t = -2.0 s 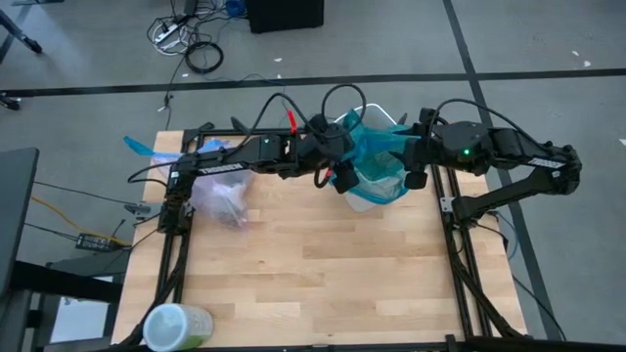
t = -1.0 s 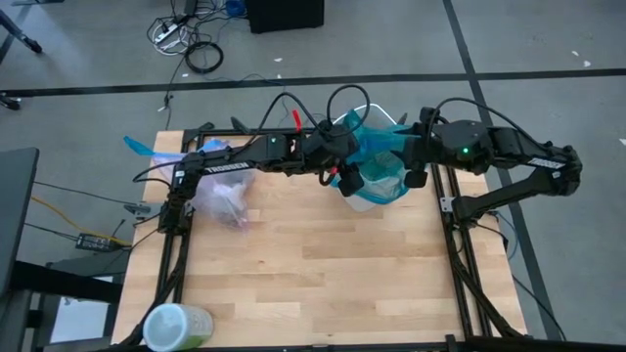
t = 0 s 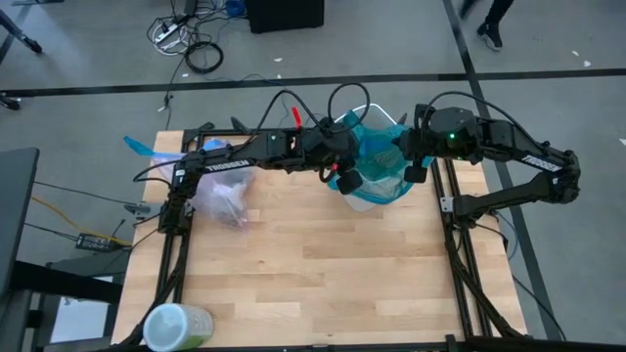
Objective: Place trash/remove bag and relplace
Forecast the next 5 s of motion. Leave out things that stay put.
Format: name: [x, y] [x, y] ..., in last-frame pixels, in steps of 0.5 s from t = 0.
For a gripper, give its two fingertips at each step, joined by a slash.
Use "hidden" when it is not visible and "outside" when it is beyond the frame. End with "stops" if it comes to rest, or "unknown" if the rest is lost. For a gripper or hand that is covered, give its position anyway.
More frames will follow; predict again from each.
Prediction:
teal plastic trash bag: [376, 160] [376, 158] [376, 153] [375, 146] [371, 141] [375, 143] [378, 145] [382, 148] stops
white plastic bin: [369, 158] [369, 158] [369, 158] [369, 158] [370, 157] [373, 157] [376, 157] [379, 158] stops
robot's left gripper: [356, 149]/[359, 155] [359, 153]/[360, 153] [345, 134]/[345, 134] [332, 113]/[332, 113] [331, 106]/[331, 106] [327, 113]/[327, 113] [328, 115]/[328, 115] [332, 135]/[332, 135] [336, 136]/[336, 136] [339, 141]/[340, 142] [338, 141]/[338, 142]
robot's right gripper: [391, 141]/[391, 141] [394, 134]/[394, 134] [400, 112]/[400, 112] [391, 106]/[391, 106] [398, 99]/[398, 99] [397, 101]/[397, 101] [395, 110]/[395, 110] [405, 116]/[405, 116] [406, 123]/[407, 123] [409, 120]/[412, 116] [416, 122]/[419, 119]

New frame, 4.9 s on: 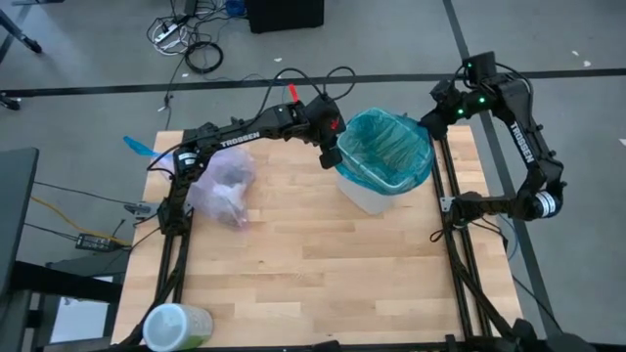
robot's right gripper: [416, 122]/[420, 118] [416, 130]/[418, 128] [410, 145]/[411, 144] [411, 131]/[412, 130] [411, 127]/[413, 127] [410, 128]/[414, 127] [429, 151]/[433, 146] [443, 152]/[448, 148] [439, 153]/[443, 149] [441, 154]/[444, 151] [444, 150]/[444, 150]

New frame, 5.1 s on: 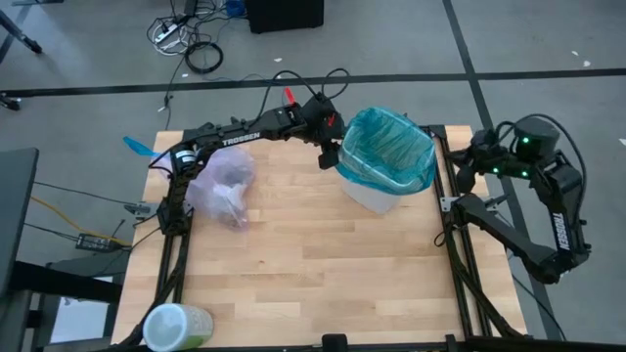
robot's left gripper: [342, 139]/[343, 148] [344, 136]/[345, 145] [343, 143]/[346, 152] [341, 151]/[344, 159] [341, 148]/[344, 156] [338, 146]/[341, 154] [335, 144]/[337, 152] [322, 160]/[320, 169] [288, 178]/[288, 185] [294, 199]/[294, 206] [283, 208]/[281, 214]
robot's right gripper: [442, 152]/[442, 152] [429, 161]/[429, 161] [418, 164]/[418, 164] [413, 167]/[413, 167] [411, 170]/[411, 170] [426, 172]/[426, 172] [430, 164]/[430, 164] [427, 188]/[427, 188] [410, 202]/[410, 202] [393, 234]/[393, 234] [389, 235]/[389, 235]

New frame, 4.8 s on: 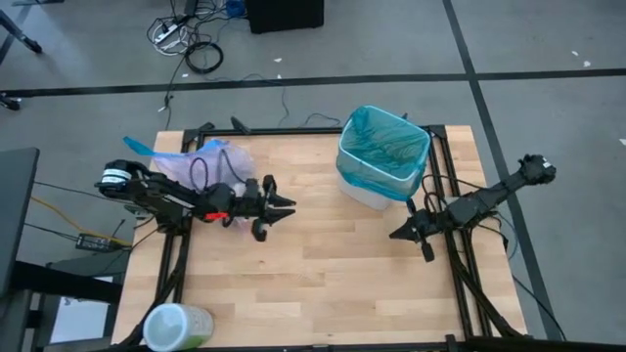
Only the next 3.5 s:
robot's left gripper: [297, 204]/[296, 212] [272, 211]/[271, 218] [244, 235]/[238, 240] [245, 220]/[243, 223] stops

